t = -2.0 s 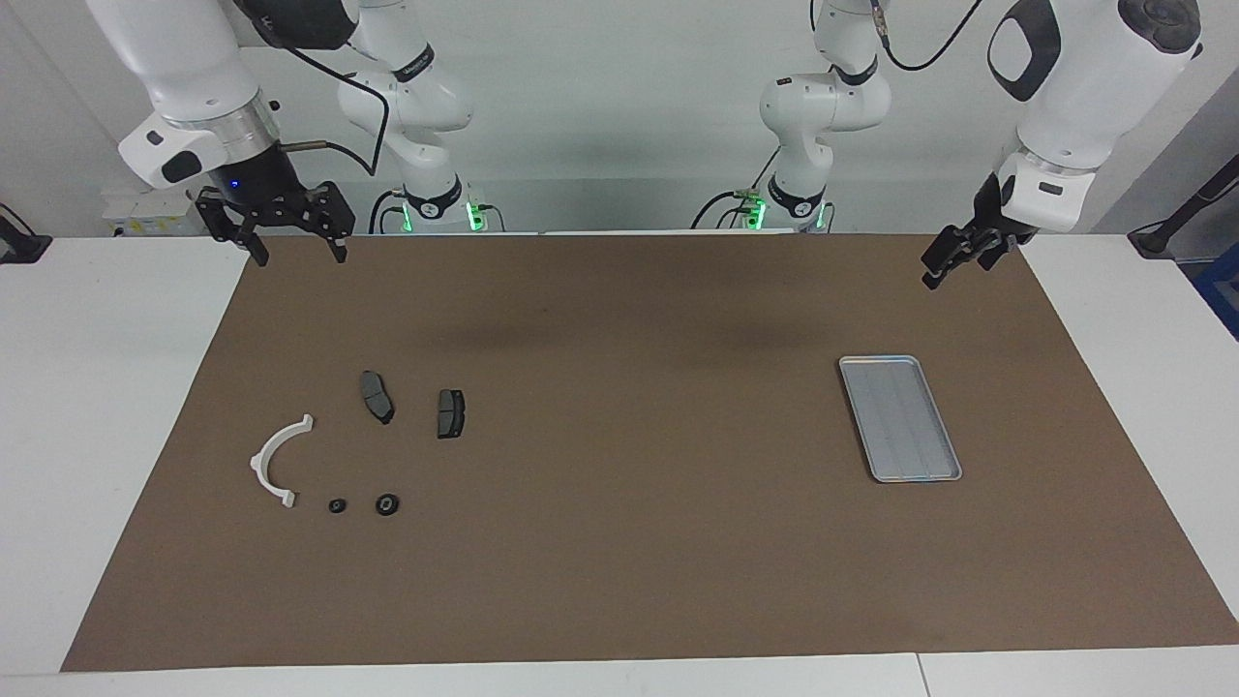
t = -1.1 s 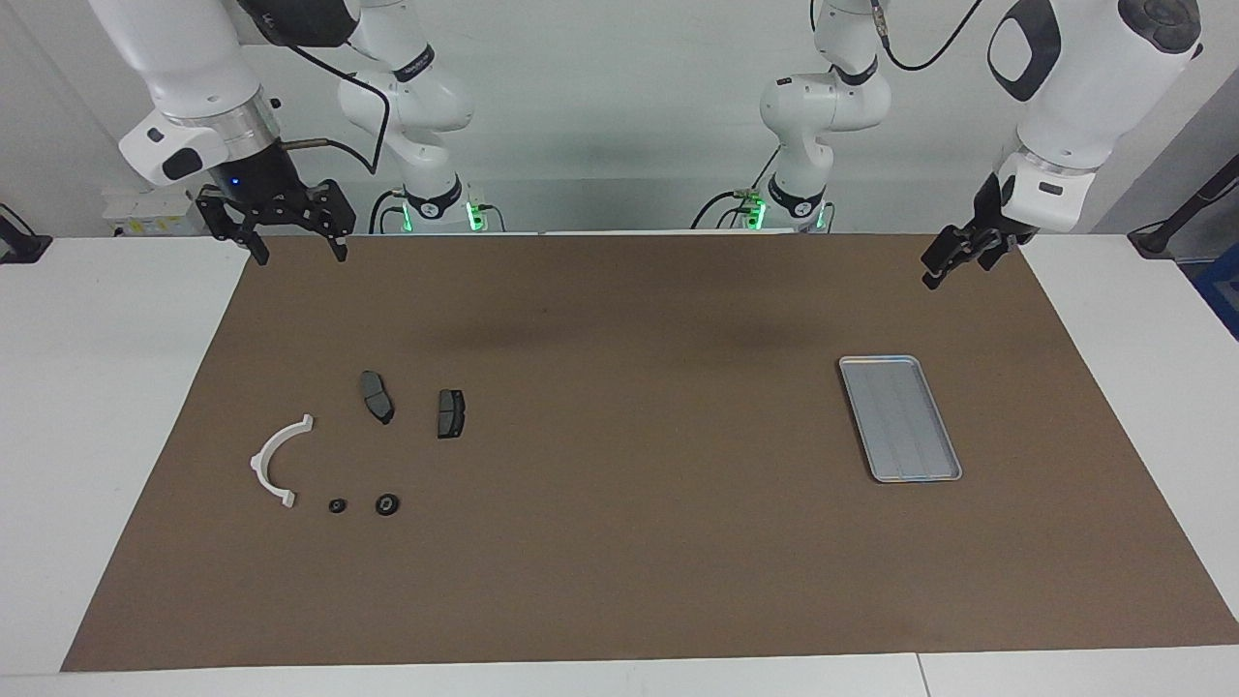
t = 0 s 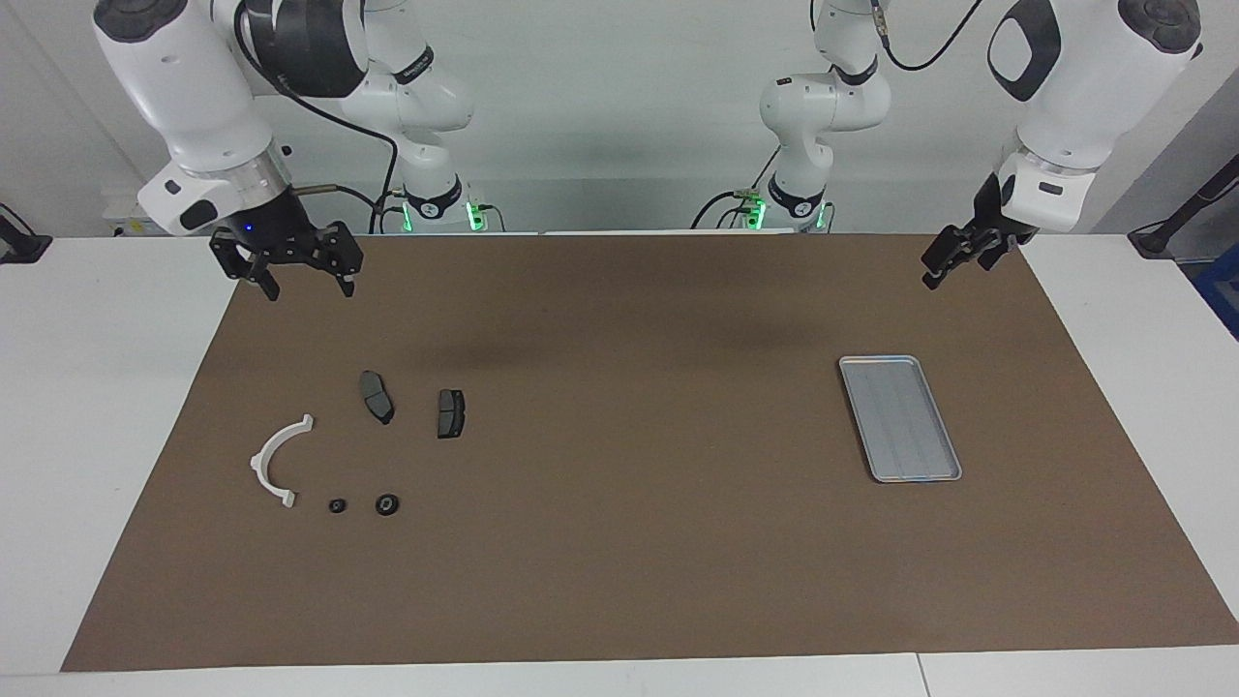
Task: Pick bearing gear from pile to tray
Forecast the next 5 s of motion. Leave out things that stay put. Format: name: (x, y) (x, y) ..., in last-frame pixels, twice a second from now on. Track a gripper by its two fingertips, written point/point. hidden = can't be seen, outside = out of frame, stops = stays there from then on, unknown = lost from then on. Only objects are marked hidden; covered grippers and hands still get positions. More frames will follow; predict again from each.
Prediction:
robot's right gripper: (277, 294)/(347, 290) (304, 367)/(364, 364) (336, 424)/(392, 425) (352, 452)/(404, 455) (356, 481)/(407, 484) (352, 490)/(404, 494) (365, 494)/(416, 499) (367, 496)/(413, 500) (363, 502)/(409, 507) (372, 506)/(401, 509) (372, 507)/(393, 510)

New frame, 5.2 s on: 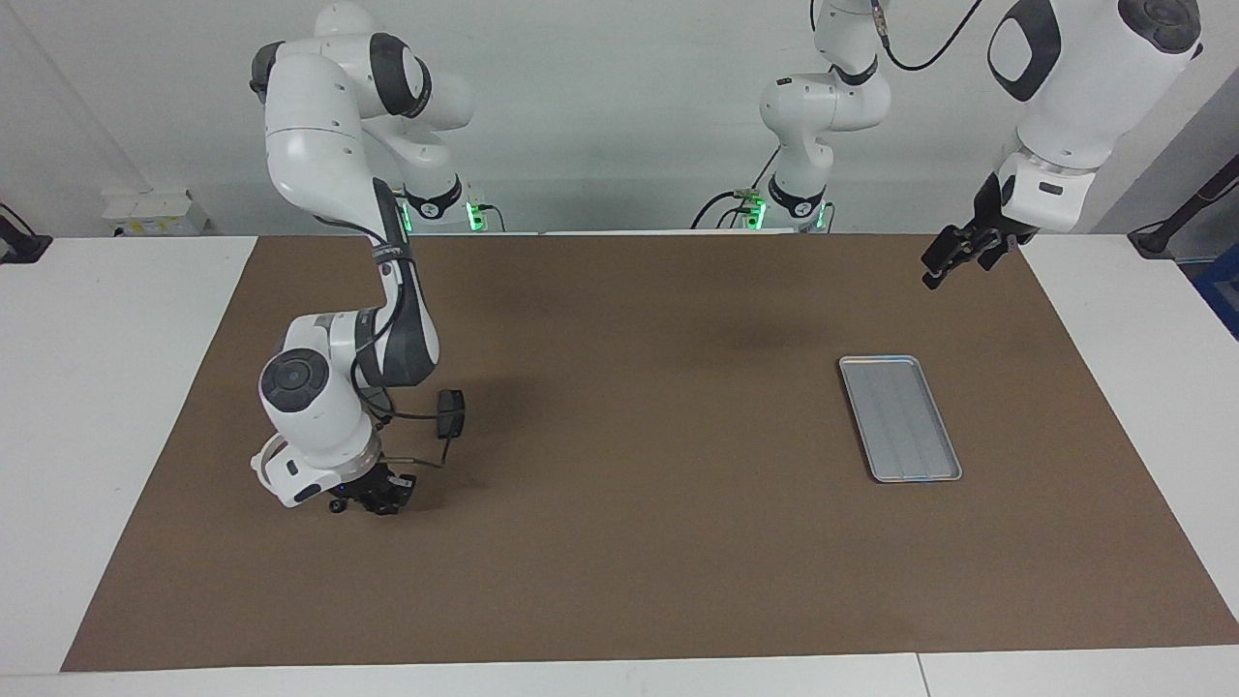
larger black bearing gear: (387, 505) (401, 481) (493, 441) (596, 368) (662, 331) (690, 332) (686, 364) (674, 381) stops
robot's right gripper: (372, 505)/(393, 508) (382, 481)/(403, 484) (501, 426)/(521, 434) (587, 356)/(607, 366) (667, 317)/(684, 328) (685, 339)/(701, 350) (675, 370)/(689, 381) (666, 379)/(680, 390) (657, 380)/(677, 396) (634, 363)/(675, 395) (551, 361)/(604, 387)

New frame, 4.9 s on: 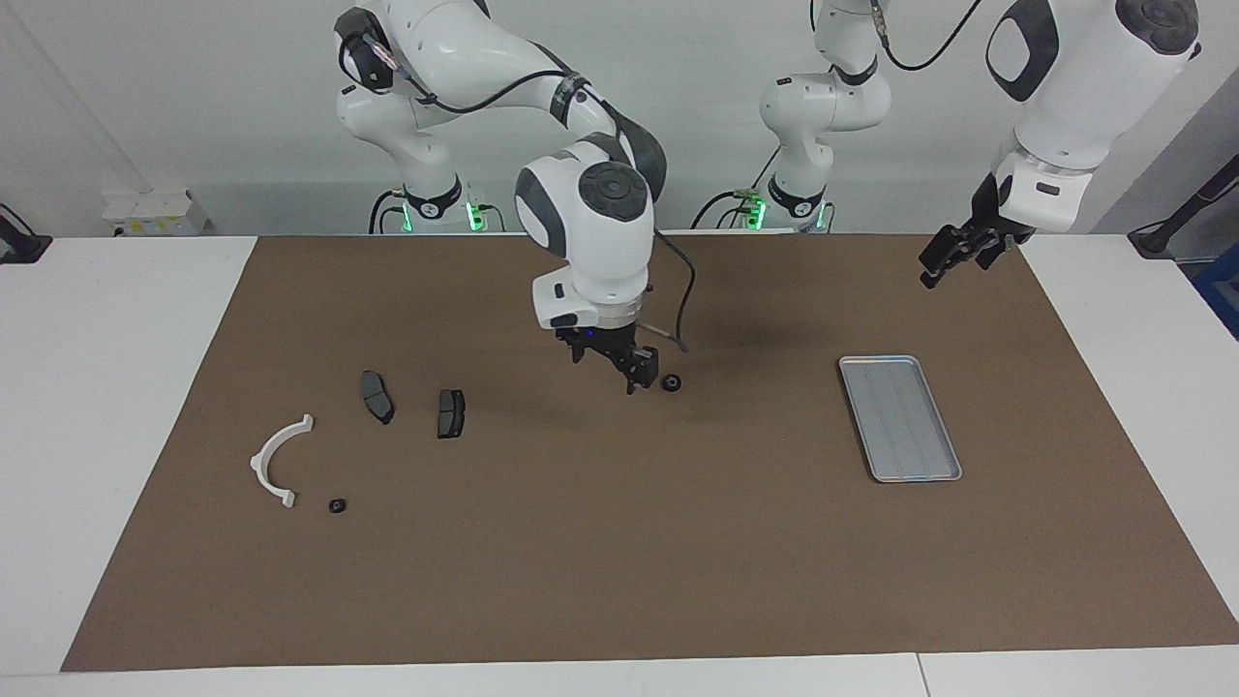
larger black bearing gear: (670, 381) (670, 381) (670, 381) (670, 381) (670, 381) hidden hidden hidden (670, 381) (667, 385) (809, 370)
robot's left gripper: (932, 282)/(983, 264) (887, 304)/(932, 283) (772, 381)/(814, 356) (675, 414)/(716, 389) (668, 413)/(708, 388) (656, 408)/(695, 384) (653, 407)/(691, 382) (653, 404)/(685, 383) (663, 395)/(677, 386) (686, 398)/(700, 389) (815, 377)/(831, 369)
robot's right gripper: (582, 361)/(631, 389) (472, 383)/(533, 398) (346, 445)/(411, 443) (303, 477)/(367, 471) (308, 495)/(368, 490) (315, 501)/(368, 499) (317, 502)/(370, 501) (313, 507)/(361, 506) (315, 509)/(357, 507) (323, 511)/(350, 510) (327, 511)/(342, 511)

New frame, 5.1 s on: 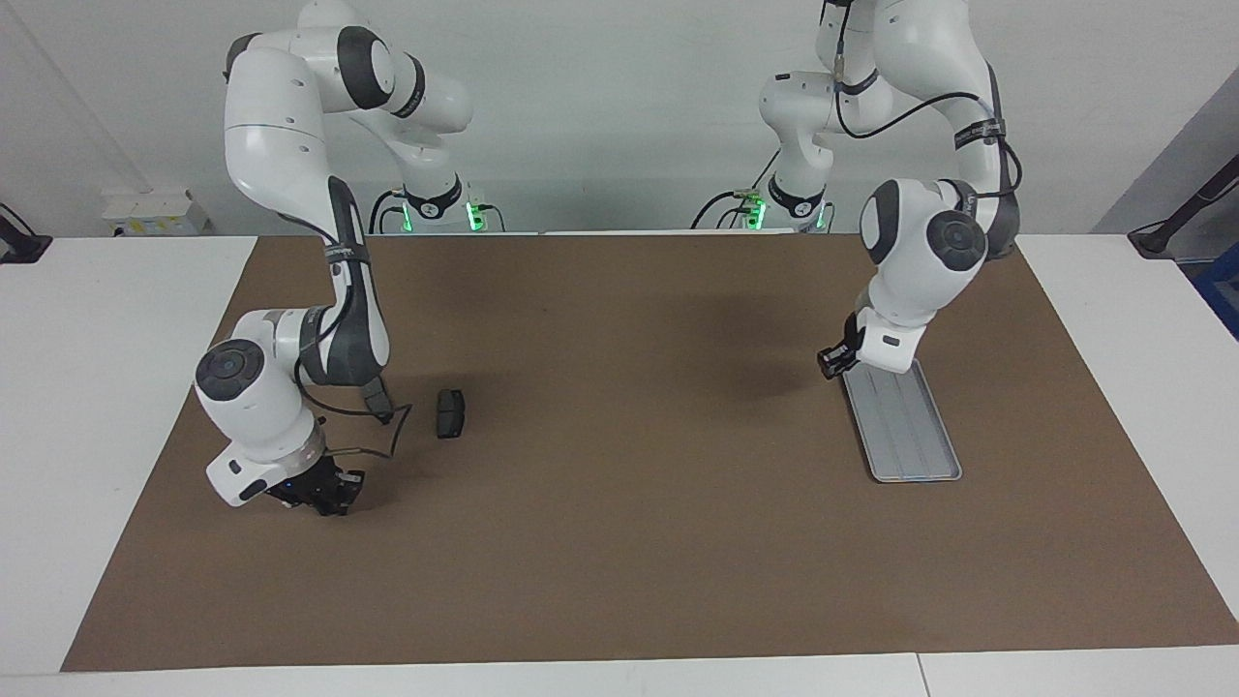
larger black bearing gear: (831, 368) (888, 374) stops
smaller black bearing gear: (333, 509) (329, 500) (389, 458) (498, 396) (602, 346) (665, 316) (681, 344) (680, 375) (670, 391) stops
robot's left gripper: (832, 376)/(848, 368) (885, 380)/(901, 375) (881, 384)/(897, 380) (875, 385)/(891, 381) (869, 387)/(908, 377) (882, 383)/(925, 372) (899, 370)/(945, 359) (899, 365)/(946, 354) (888, 368)/(934, 354) (882, 369)/(927, 355) (877, 372)/(921, 356)
robot's right gripper: (326, 511)/(341, 511) (324, 499)/(339, 499) (361, 464)/(376, 466) (485, 396)/(500, 400) (594, 343)/(608, 348) (660, 311)/(673, 317) (679, 336)/(692, 342) (674, 378)/(685, 384) (663, 393)/(675, 399) (662, 393)/(675, 400) (636, 389)/(680, 410)

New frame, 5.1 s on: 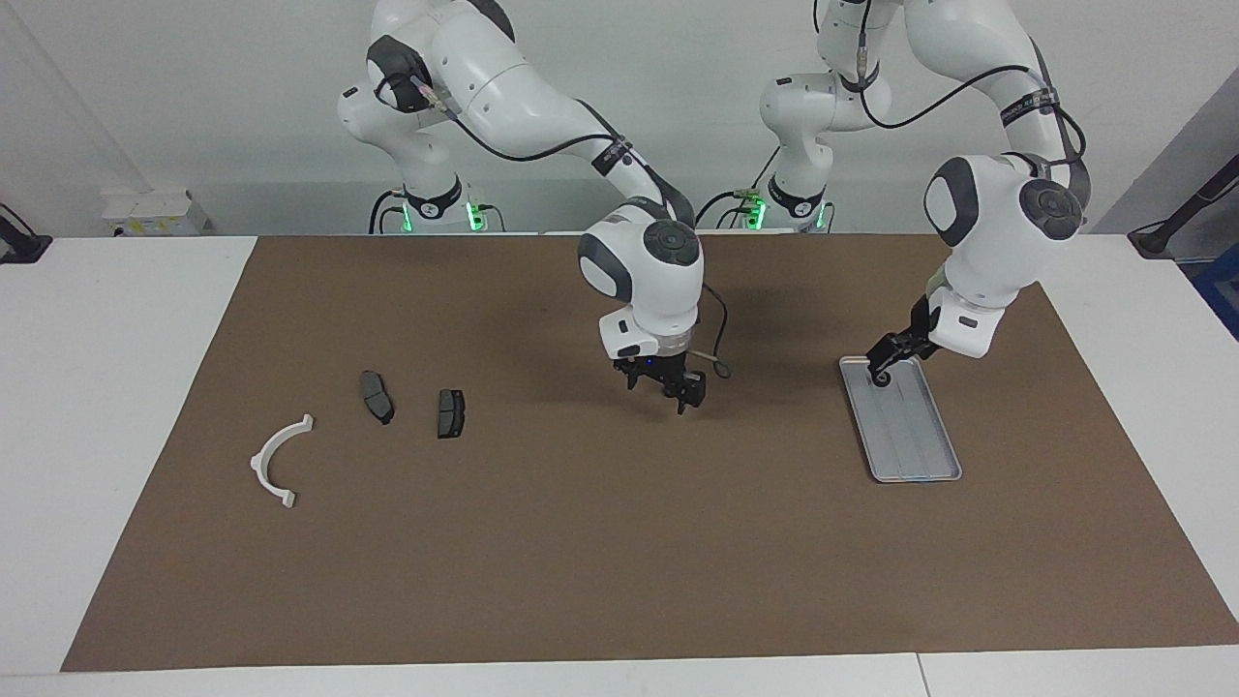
smaller black bearing gear: (670, 391) (670, 391) (670, 391) (670, 391) (669, 392) (667, 394) (682, 400) (769, 406) (897, 411) (893, 421) (894, 424)
robot's left gripper: (876, 373)/(920, 356) (818, 382)/(860, 362) (689, 396)/(732, 374) (651, 412)/(692, 390) (656, 409)/(685, 392) (661, 406)/(679, 396) (667, 404)/(677, 398) (798, 411)/(808, 405) (900, 417)/(911, 413) (896, 431)/(906, 426) (895, 435)/(906, 430)
robot's right gripper: (632, 390)/(678, 412) (564, 401)/(621, 416) (424, 405)/(492, 402) (318, 369)/(394, 361) (273, 329)/(351, 326) (253, 322)/(333, 322) (269, 275)/(351, 272) (271, 281)/(346, 279) (280, 267)/(354, 264) (284, 246)/(356, 243) (286, 247)/(357, 244)

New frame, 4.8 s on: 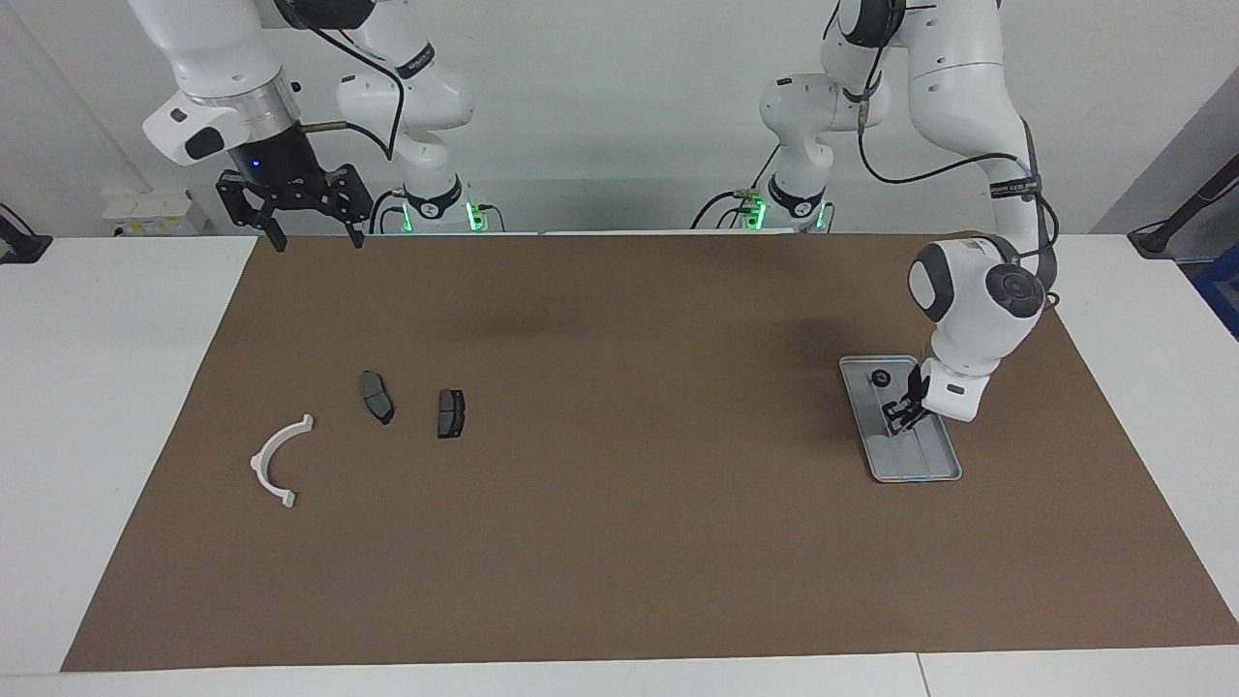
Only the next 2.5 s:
robot's left gripper: (895, 435)/(906, 430) (894, 436)/(911, 429) (926, 369)/(972, 350) (946, 297)/(995, 279) (959, 292)/(1011, 278) (966, 284)/(1021, 273)

